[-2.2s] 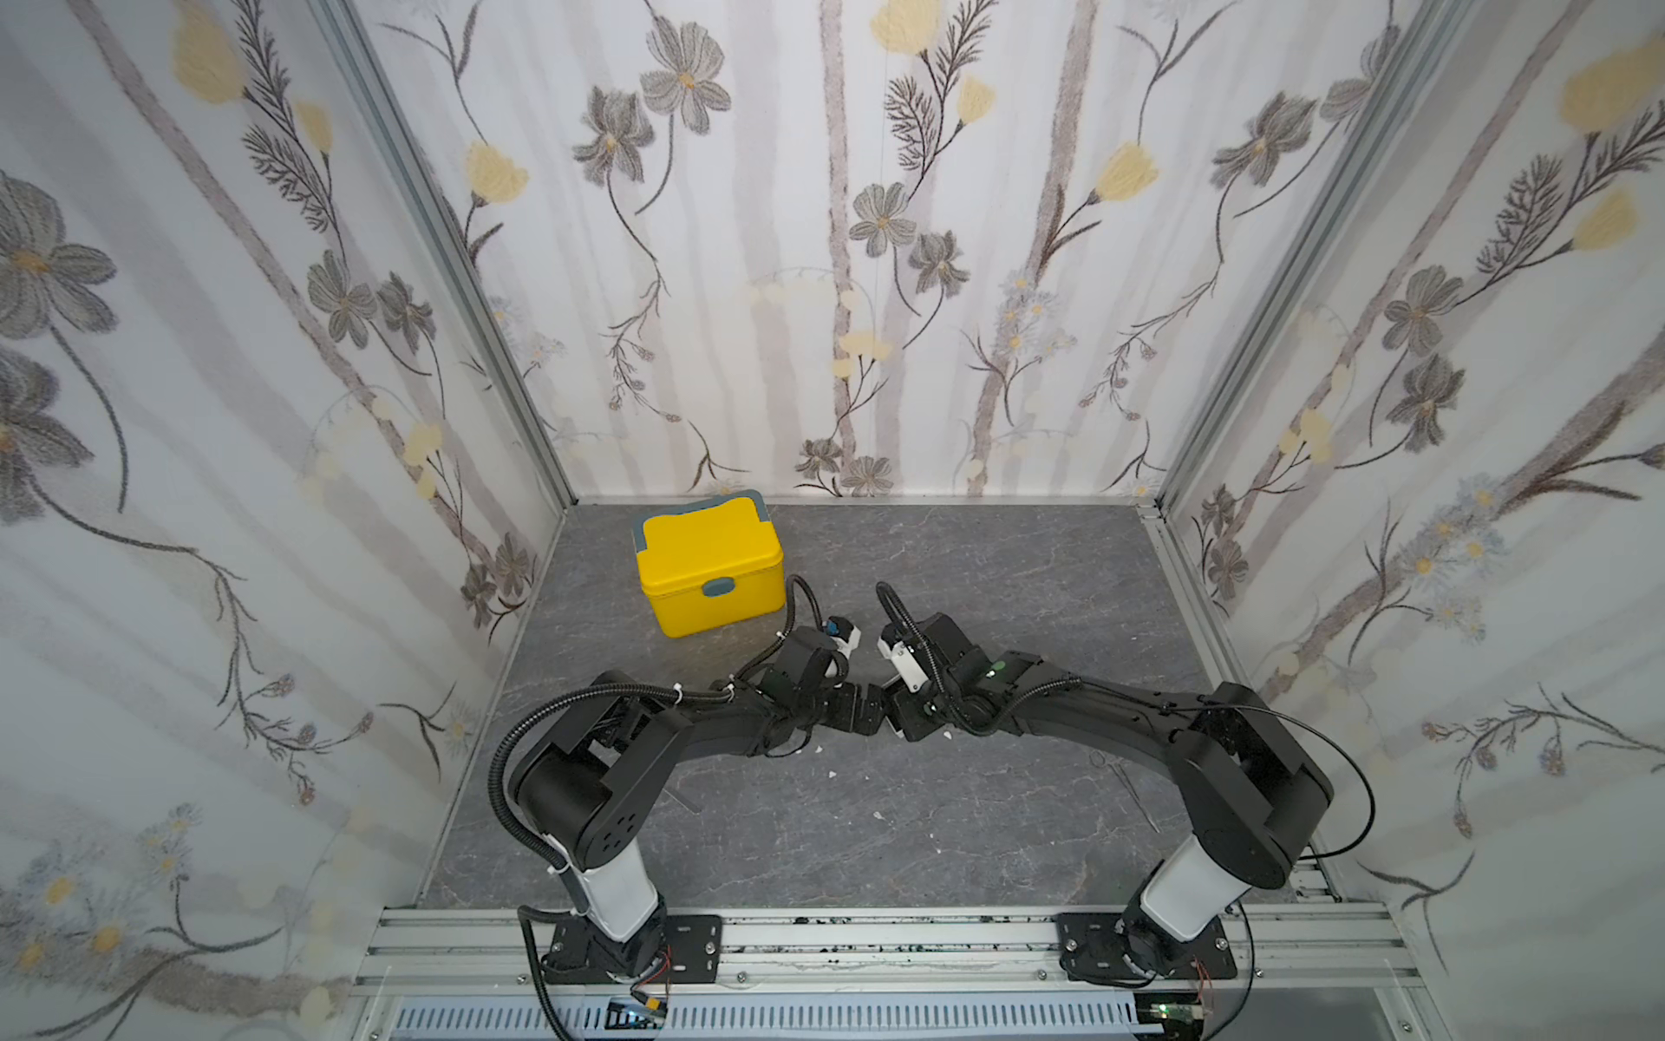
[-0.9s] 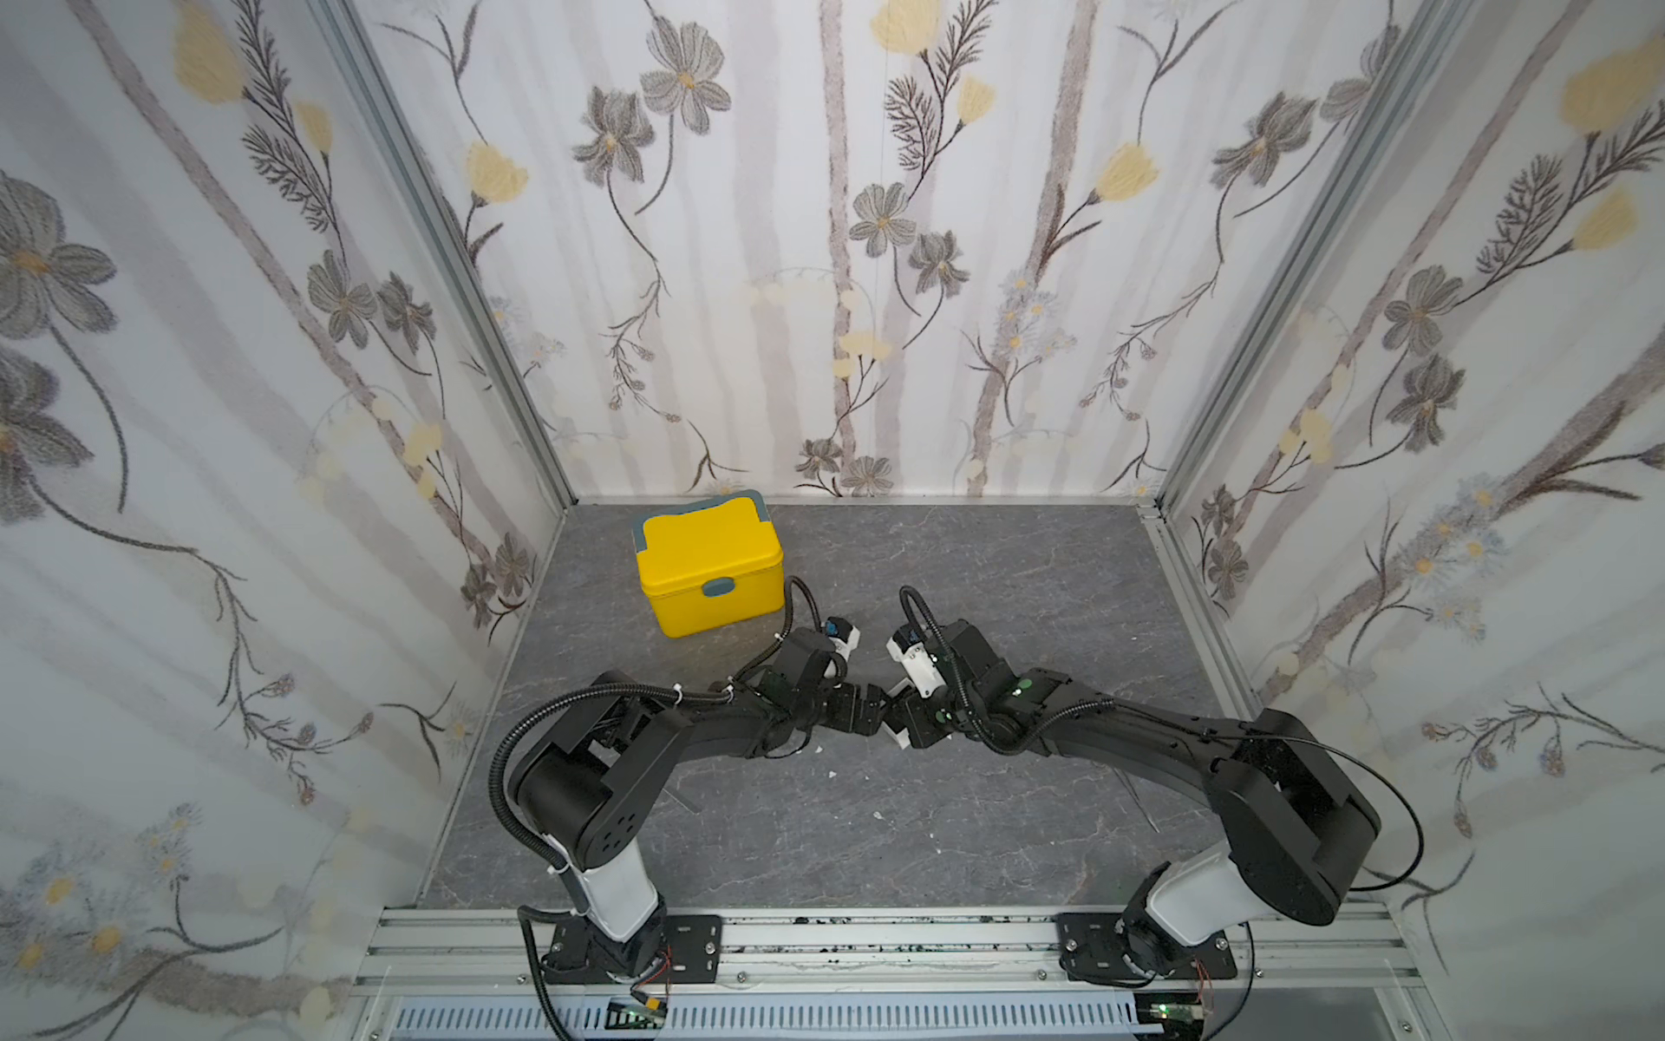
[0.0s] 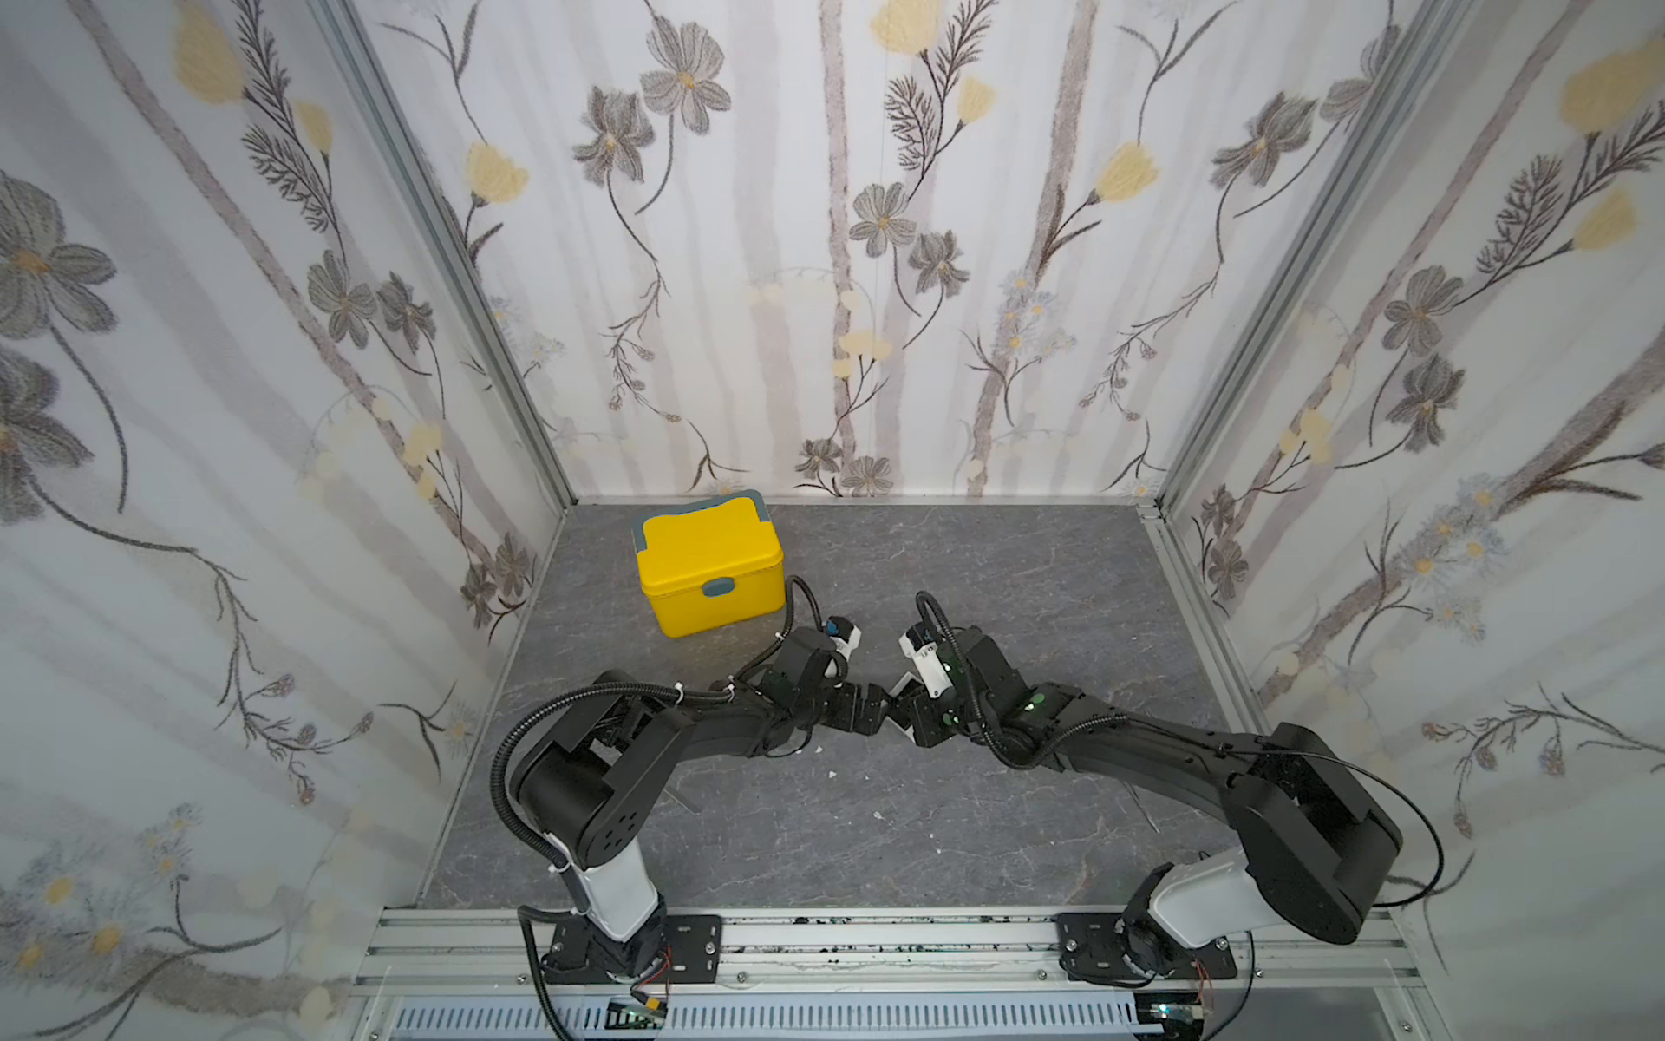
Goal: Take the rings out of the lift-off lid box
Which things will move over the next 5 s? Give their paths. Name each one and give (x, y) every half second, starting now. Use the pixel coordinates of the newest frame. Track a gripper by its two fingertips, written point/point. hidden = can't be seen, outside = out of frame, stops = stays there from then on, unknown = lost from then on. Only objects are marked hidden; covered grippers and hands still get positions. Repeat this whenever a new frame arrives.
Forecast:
small dark ring: hidden hidden hidden hidden hidden hidden hidden (926, 681) (947, 648) (956, 643) (964, 645)
robot's right gripper: (902, 706)/(904, 705) (904, 705)/(905, 705) (906, 706)/(907, 705) (906, 703)/(908, 703) (906, 702)/(907, 701) (914, 700)/(915, 700) (914, 701)/(915, 701) (913, 699)/(915, 699) (951, 647)/(953, 648) (961, 646)/(962, 646) (964, 641)/(966, 642)

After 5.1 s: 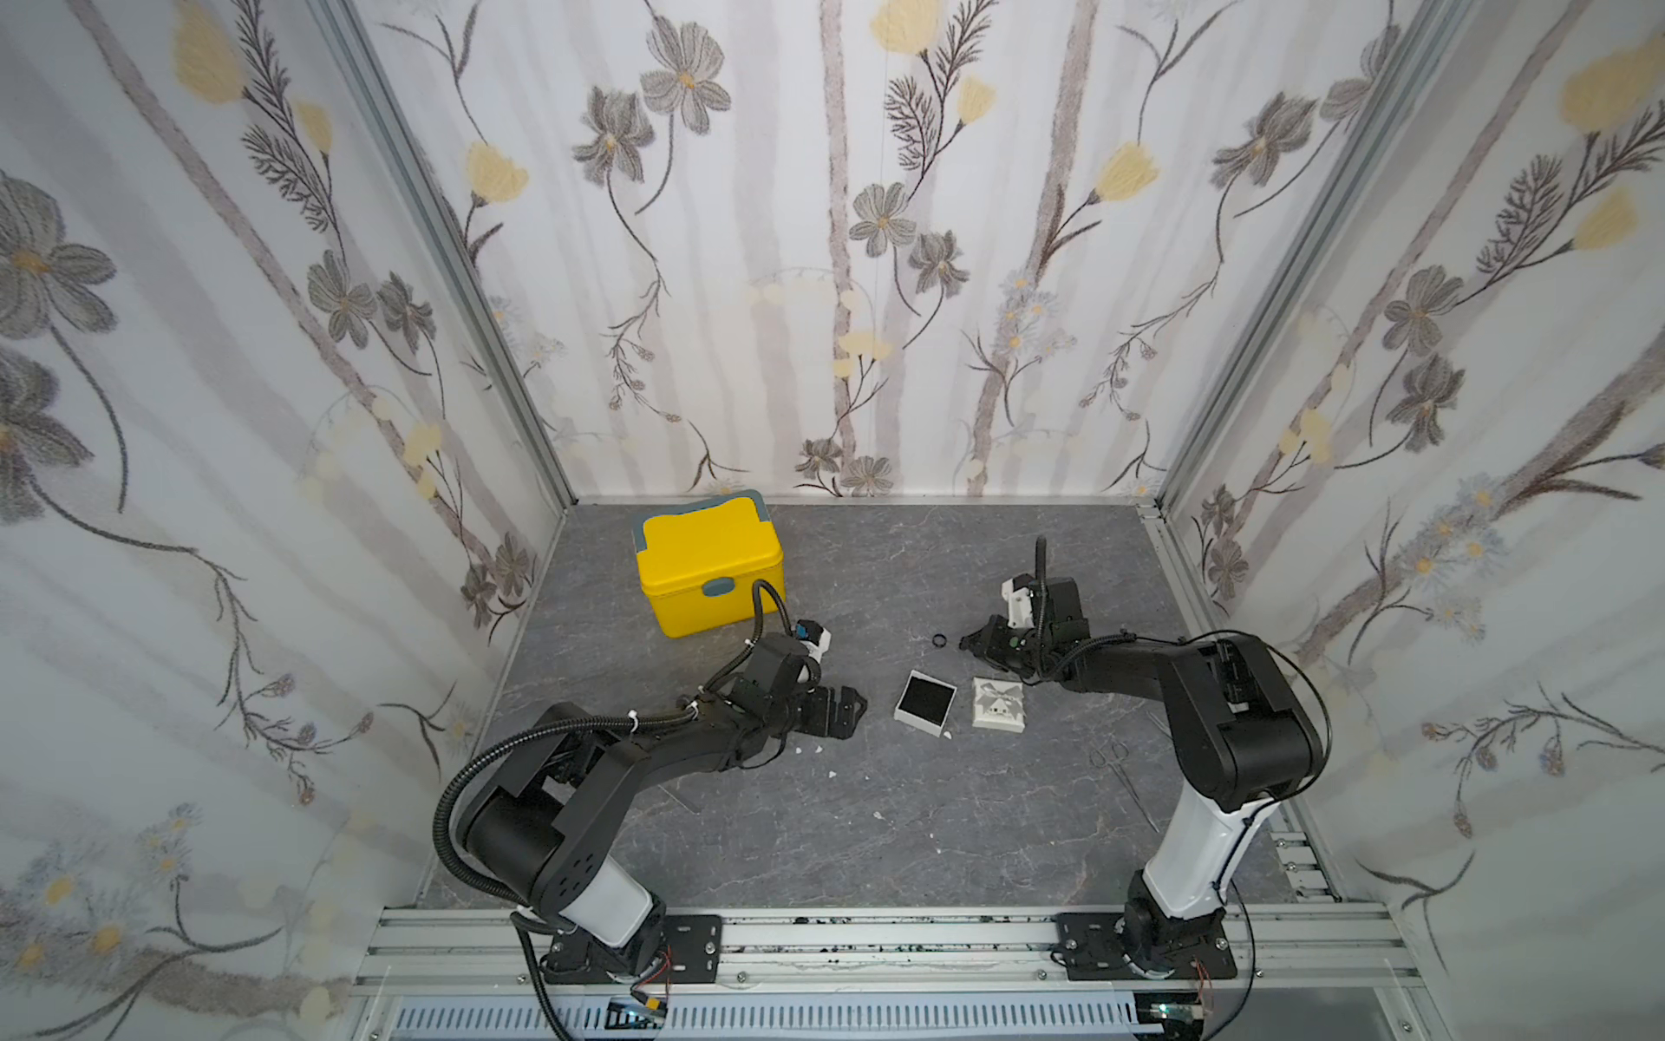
robot's left gripper: (811, 695)/(865, 705) (811, 695)/(865, 705) (815, 689)/(867, 699) (810, 702)/(863, 711) (813, 701)/(865, 711) (820, 693)/(871, 703) (839, 676)/(890, 686) (855, 692)/(905, 703) (868, 704)/(919, 717) (866, 683)/(907, 693) (882, 685)/(897, 689)
robot's right gripper: (966, 642)/(967, 642) (973, 636)/(988, 643) (991, 638)/(1050, 652) (979, 685)/(1041, 695) (969, 695)/(1030, 704) (976, 699)/(1020, 707) (979, 678)/(1025, 686) stops

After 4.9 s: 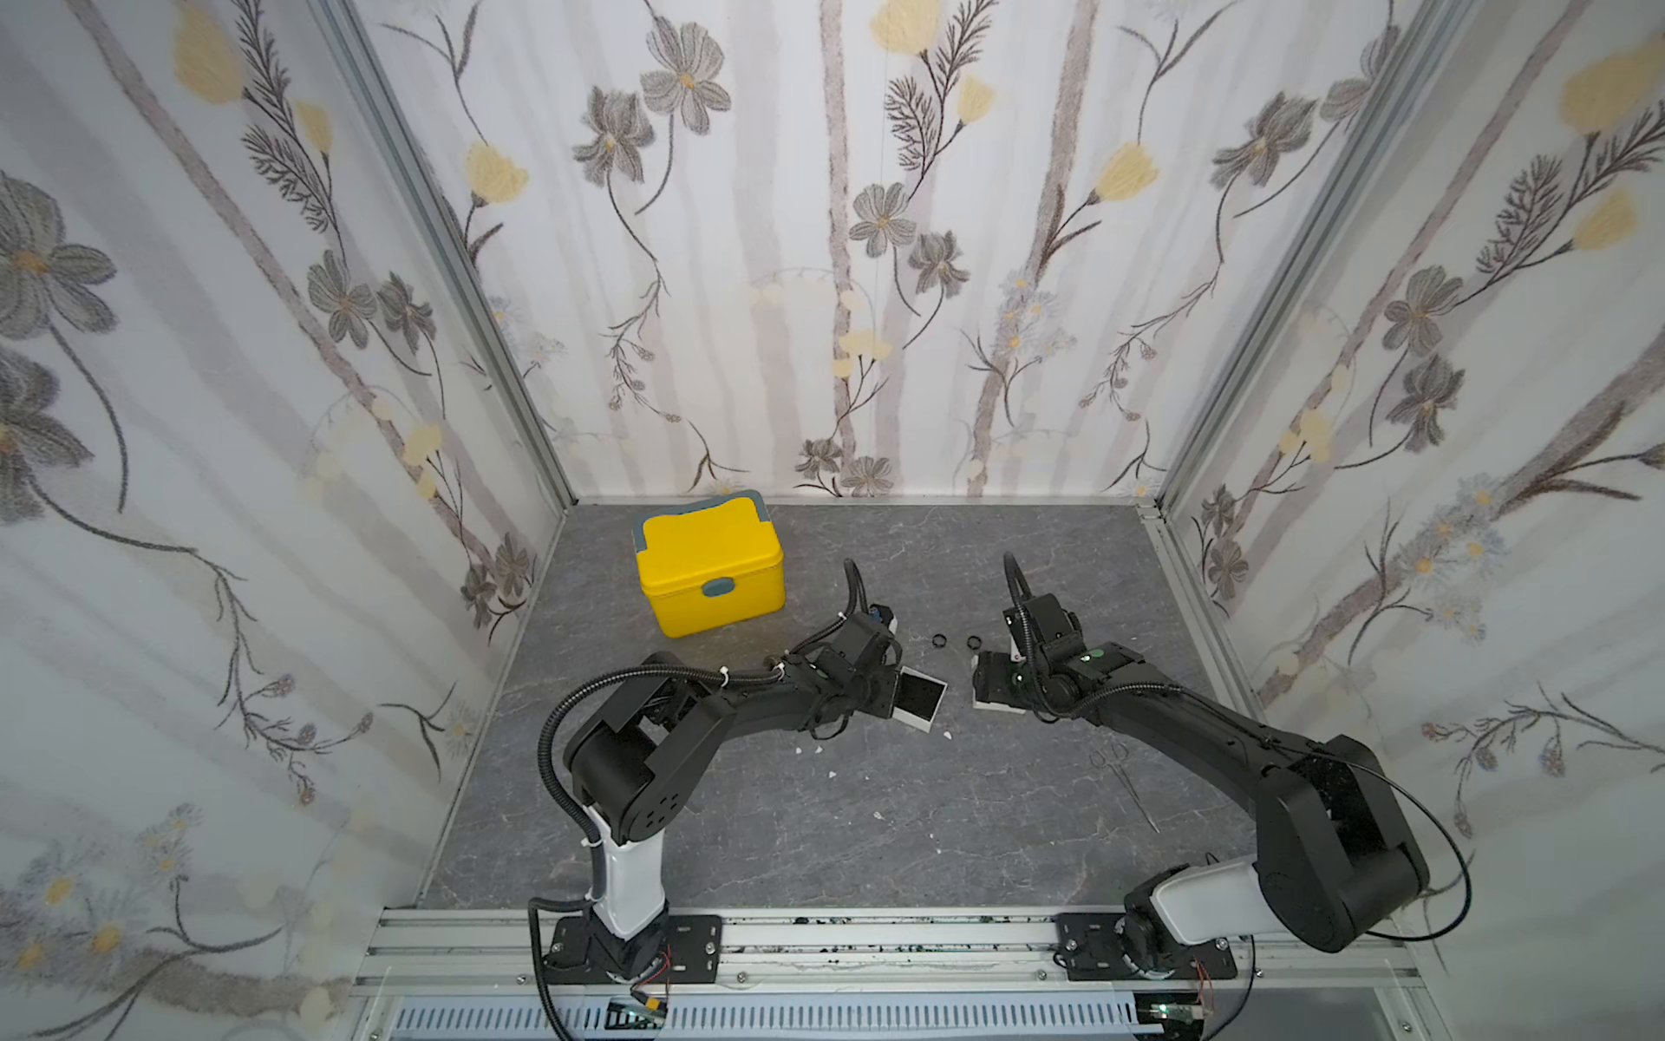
white lid with bow: (996, 687) (995, 687) (984, 681) (933, 691) (899, 704) stops
robot's left gripper: (877, 683)/(899, 690) (882, 703)/(887, 704) (859, 718)/(864, 718) (766, 700)/(827, 693) (744, 704)/(803, 697) stops
robot's right gripper: (975, 680)/(1019, 687) (974, 680)/(1018, 687) (967, 680)/(1010, 687) (911, 679)/(954, 684) (877, 699)/(923, 709) (893, 694)/(939, 709) (884, 694)/(929, 711) stops

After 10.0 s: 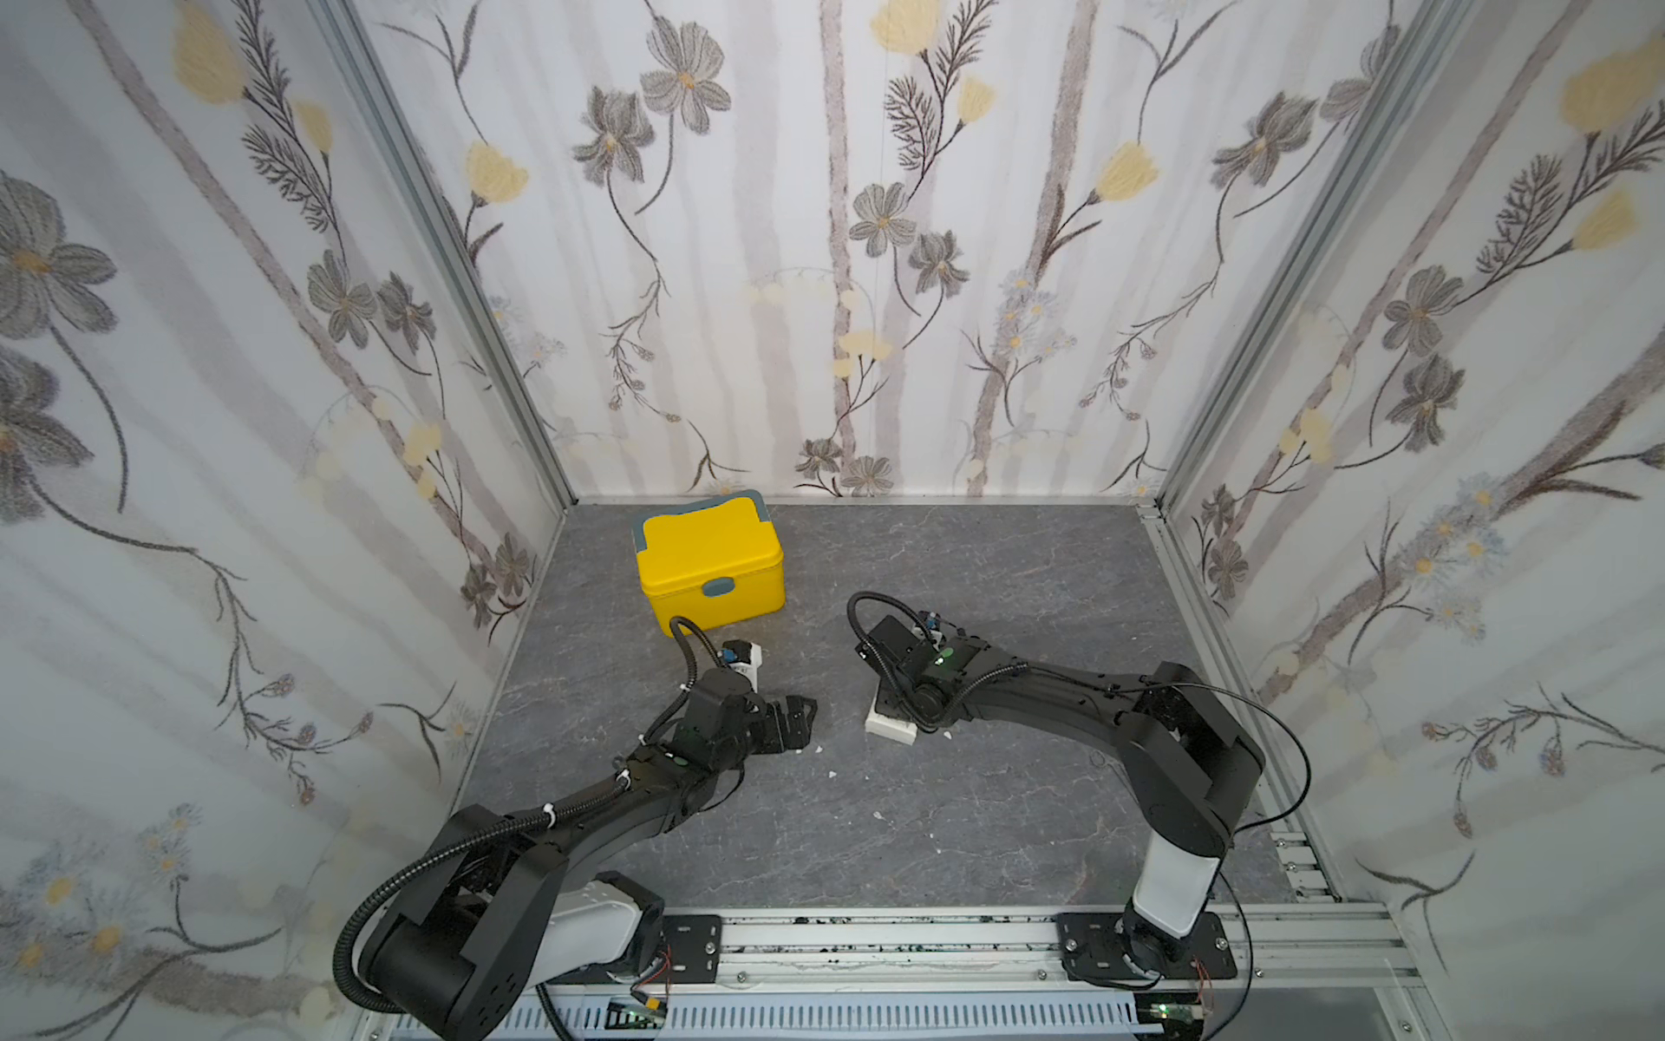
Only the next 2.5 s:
robot's left gripper: (758, 709)/(814, 705) (758, 710)/(813, 706) (758, 709)/(813, 705) (735, 657)/(793, 651) (631, 658)/(696, 642) (611, 651)/(675, 634)
robot's right gripper: (896, 698)/(915, 702) (896, 700)/(915, 703) (881, 680)/(920, 688) (952, 589)/(1020, 599) (1075, 633)/(1149, 641) (1084, 631)/(1151, 642)

